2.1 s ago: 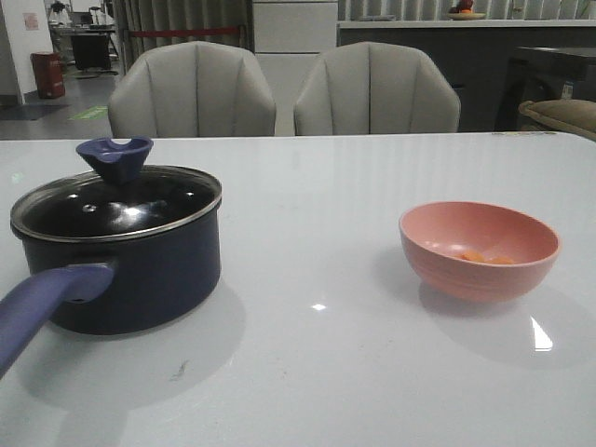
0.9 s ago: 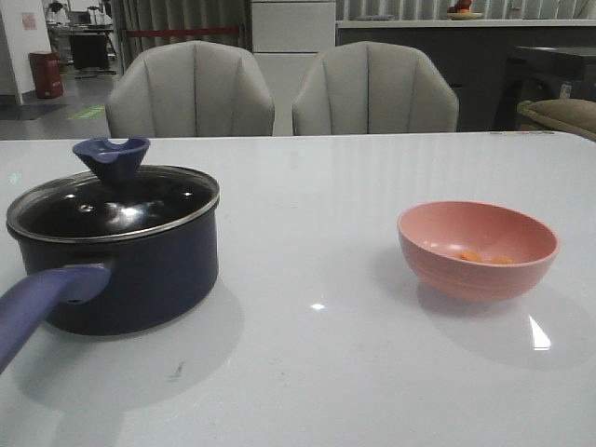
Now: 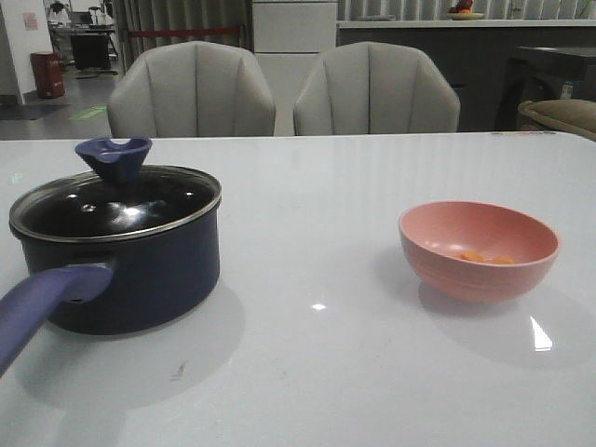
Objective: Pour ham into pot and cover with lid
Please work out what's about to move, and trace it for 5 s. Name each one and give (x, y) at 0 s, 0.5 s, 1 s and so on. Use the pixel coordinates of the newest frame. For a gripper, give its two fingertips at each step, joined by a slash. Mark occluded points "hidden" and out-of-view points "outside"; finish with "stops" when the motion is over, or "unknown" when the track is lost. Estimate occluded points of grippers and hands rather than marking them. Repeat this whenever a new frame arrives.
left gripper: outside outside outside outside (22, 104)/(106, 101) (66, 149)/(166, 152) (73, 165)/(169, 166) (79, 173)/(163, 174) outside outside outside

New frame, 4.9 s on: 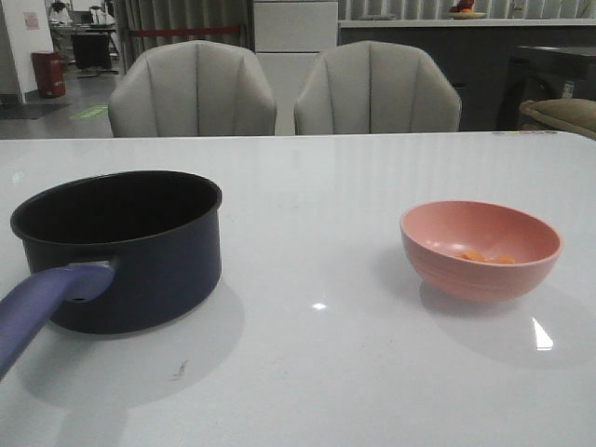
right gripper: outside outside outside outside outside outside outside outside outside (550, 186)/(594, 193) (527, 221)/(582, 227)

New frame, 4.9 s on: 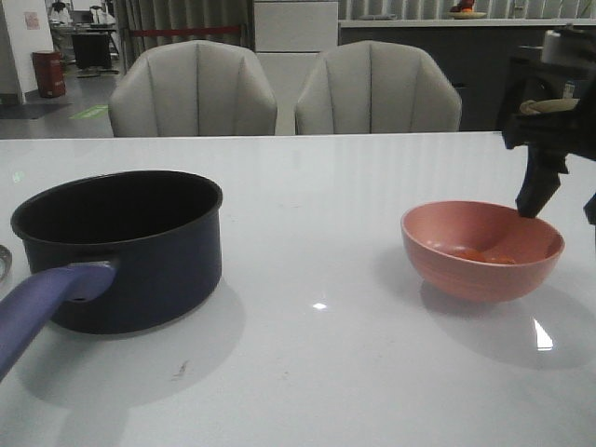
pink bowl: (481, 250) (481, 238) (411, 175) (300, 148) (188, 121) (102, 101) (112, 100) (118, 92) (230, 96) (423, 149) (464, 218)
orange ham slices: (486, 261) (482, 248) (409, 191) (307, 184) (205, 177) (126, 171) hidden hidden hidden hidden hidden
right gripper: (526, 214)/(592, 221) (528, 242)/(551, 246) (451, 168)/(474, 169) (336, 157)/(359, 162) (222, 146)/(244, 155) (135, 142)/(156, 151) (139, 148)/(161, 152) (161, 99)/(185, 107) (277, 89)/(302, 93) (460, 145)/(484, 147) (498, 208)/(522, 210)

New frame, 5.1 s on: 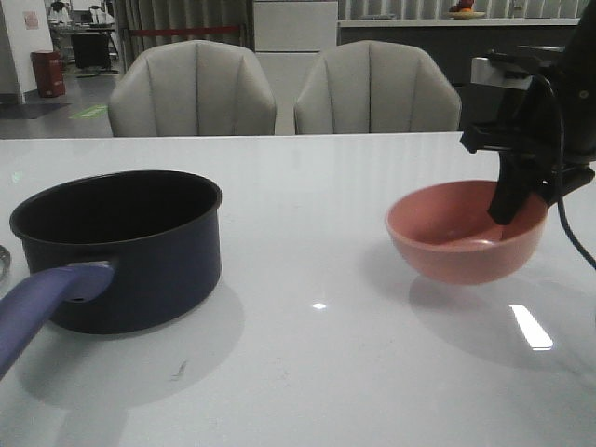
pink bowl: (467, 231) (471, 249) stops
right gripper: (500, 220)/(524, 222) (500, 202)/(537, 200) outside outside outside outside outside outside outside outside outside

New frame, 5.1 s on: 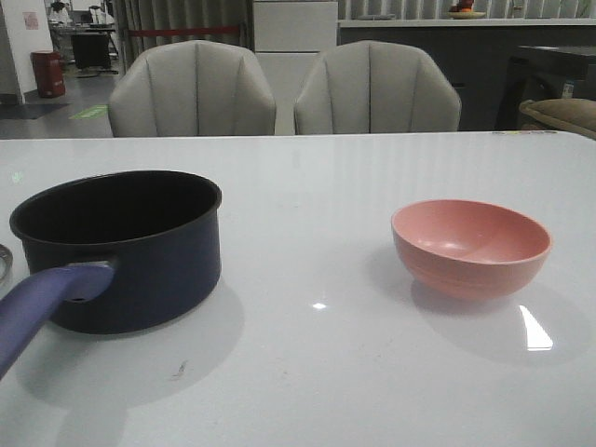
glass lid with blue knob: (3, 263) (39, 219) (75, 175) (99, 157) (106, 176) (111, 199) stops
left gripper: outside outside outside (64, 132)/(135, 131) (73, 149)/(145, 151) (85, 166)/(157, 170) (93, 146)/(168, 151) outside outside outside outside

